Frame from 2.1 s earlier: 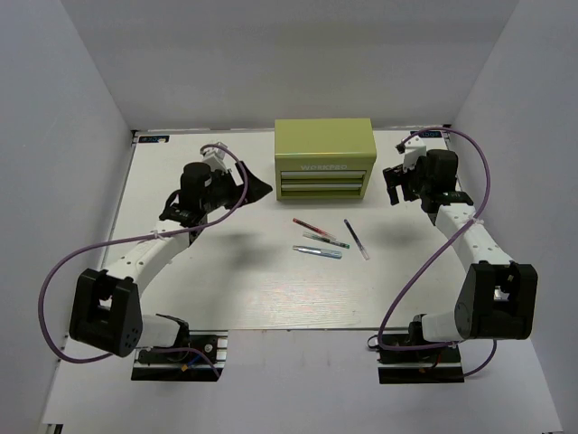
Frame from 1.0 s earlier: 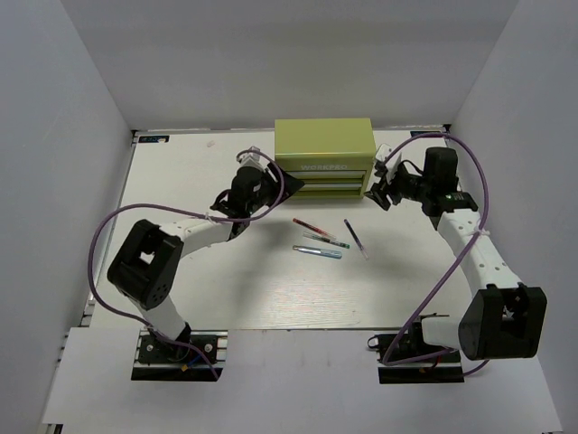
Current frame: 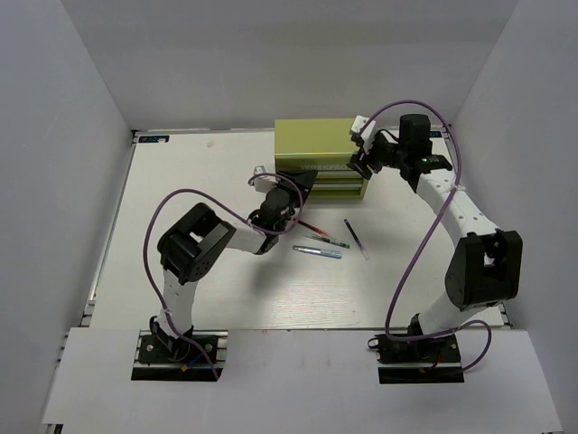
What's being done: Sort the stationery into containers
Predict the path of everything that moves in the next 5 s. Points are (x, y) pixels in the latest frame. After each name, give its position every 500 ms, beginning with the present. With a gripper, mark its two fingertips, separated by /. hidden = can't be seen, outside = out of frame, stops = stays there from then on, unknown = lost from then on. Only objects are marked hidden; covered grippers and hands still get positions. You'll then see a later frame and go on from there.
robot's left gripper: (310, 181)/(315, 171) (314, 180)/(318, 170) (316, 177)/(318, 169) (318, 171)/(318, 169) (318, 171)/(318, 170) (319, 173)/(319, 172) (319, 178)/(319, 177) (321, 184)/(321, 183) (322, 194)/(322, 193) (316, 211)/(325, 198) (302, 217)/(310, 206)
robot's right gripper: (347, 164)/(357, 145) (349, 161)/(357, 142) (350, 160)/(356, 143) (351, 160)/(356, 143) (351, 159)/(356, 144) (351, 159)/(355, 144) (351, 158)/(355, 143) (351, 158)/(356, 144) (350, 158)/(356, 143) (348, 162)/(357, 139) (361, 191)/(372, 164)

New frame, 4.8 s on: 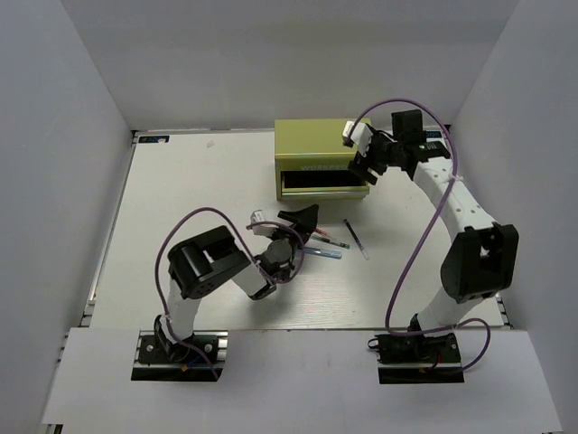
robot's left gripper: (306, 218)/(317, 205) (290, 216)/(301, 202) (245, 233)/(271, 220) (248, 238)/(278, 231) (257, 238)/(286, 234) (269, 239)/(298, 243) (272, 241)/(300, 246) (289, 244)/(302, 251) (316, 235)/(325, 249) (315, 223)/(323, 236) (313, 230)/(319, 246)
robot's right gripper: (355, 173)/(364, 150) (367, 211)/(376, 193) (355, 244)/(359, 238) (357, 241)/(365, 235) (358, 237)/(358, 237) (351, 220)/(351, 220) (335, 173)/(335, 171) (337, 175)/(337, 174) (354, 204)/(354, 204) (363, 217)/(363, 217) (367, 220)/(367, 220)

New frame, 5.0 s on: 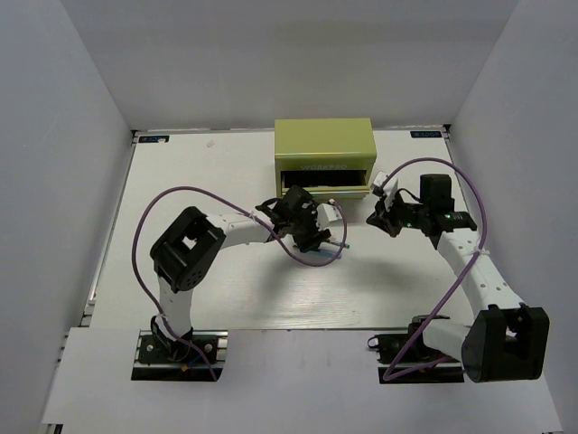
red pen: (314, 229) hidden hidden hidden hidden hidden (314, 238) hidden hidden (313, 250) (313, 251)
green pen: (326, 241) (326, 241) (326, 241) (326, 241) (326, 242) (325, 243) (325, 244) (324, 248) (322, 257) stops
light blue utility knife: (318, 251) (317, 257) (317, 259) (317, 259) (317, 259) (317, 259) (317, 259) (316, 261) stops
robot's left gripper: (313, 230)/(319, 246) (315, 226)/(319, 243) (320, 215)/(323, 234) (319, 217)/(323, 240) (320, 220)/(324, 242) (323, 230)/(325, 248) (324, 236)/(325, 248) (324, 241)/(328, 258) (325, 249)/(329, 264) (325, 249)/(330, 262) (322, 244)/(328, 255)
robot's right gripper: (367, 220)/(367, 220) (367, 223)/(367, 223) (366, 224)/(367, 224) (366, 225)/(367, 225) (366, 227)/(366, 227) (366, 229)/(366, 229) stops

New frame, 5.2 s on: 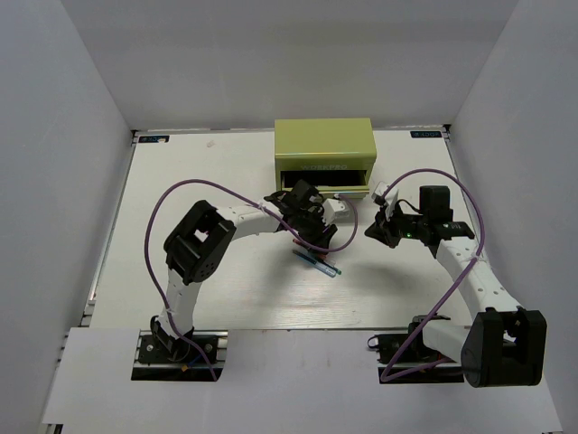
red pen: (313, 251) (313, 251) (314, 248) (315, 244) hidden (313, 231) (319, 213) (316, 185) hidden hidden hidden
robot's left gripper: (322, 242)/(327, 252) (321, 242)/(326, 254) (318, 240)/(323, 253) (308, 233)/(314, 246) (307, 231)/(308, 232) (307, 234)/(307, 236) (313, 216)/(314, 217) (317, 171)/(318, 172) (312, 170)/(313, 172) (312, 162)/(317, 177) (276, 163)/(298, 182)
robot's right gripper: (365, 232)/(365, 231) (365, 232)/(365, 232) (365, 233)/(365, 232) (365, 233)/(365, 232) (365, 233)/(365, 232) (365, 233)/(365, 232) (365, 233)/(366, 232) (365, 233)/(366, 232) (365, 233)/(366, 232) (363, 240)/(366, 234) (344, 255)/(345, 246)

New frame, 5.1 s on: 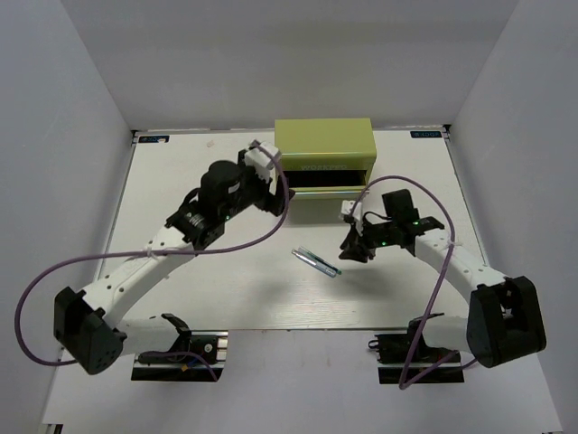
green pen: (322, 260) (322, 260) (322, 259) (322, 258) (324, 257) (319, 220) hidden hidden hidden hidden hidden
robot's left gripper: (270, 173)/(293, 190) (249, 229)/(276, 225) (247, 232)/(273, 226) (246, 235)/(272, 228) (247, 237)/(273, 228) (248, 242)/(273, 232) (249, 241)/(273, 231) (250, 241)/(274, 231) (253, 238)/(277, 229) stops
robot's right gripper: (339, 256)/(340, 247) (318, 257)/(323, 247) (312, 255)/(318, 245) (314, 256)/(320, 245) (316, 253)/(317, 252) (307, 215)/(307, 213) (309, 188)/(309, 186) (314, 182)/(315, 176) (314, 179)/(314, 179) (315, 206)/(315, 206) (317, 201)/(317, 201)

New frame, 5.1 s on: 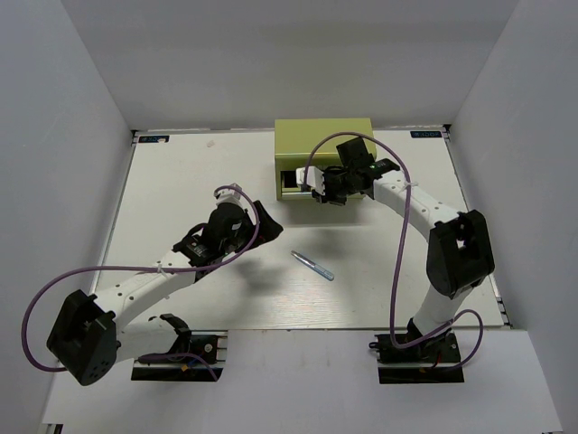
robot's left gripper: (257, 236)/(281, 228) (256, 236)/(280, 227) (262, 232)/(284, 223) (282, 225)/(303, 215) (291, 216)/(304, 205) (300, 200)/(307, 189) (305, 192)/(311, 181) (310, 189)/(314, 179) (315, 184)/(316, 179) (315, 193)/(315, 189) (313, 205)/(315, 198)
robot's right gripper: (317, 200)/(317, 200) (318, 198)/(318, 198) (322, 193)/(322, 193) (328, 180)/(328, 180) (331, 188)/(333, 180) (337, 203)/(342, 191) (341, 198)/(346, 186) (340, 187)/(348, 172) (338, 177)/(349, 157) (336, 183)/(346, 165) (337, 187)/(348, 170)

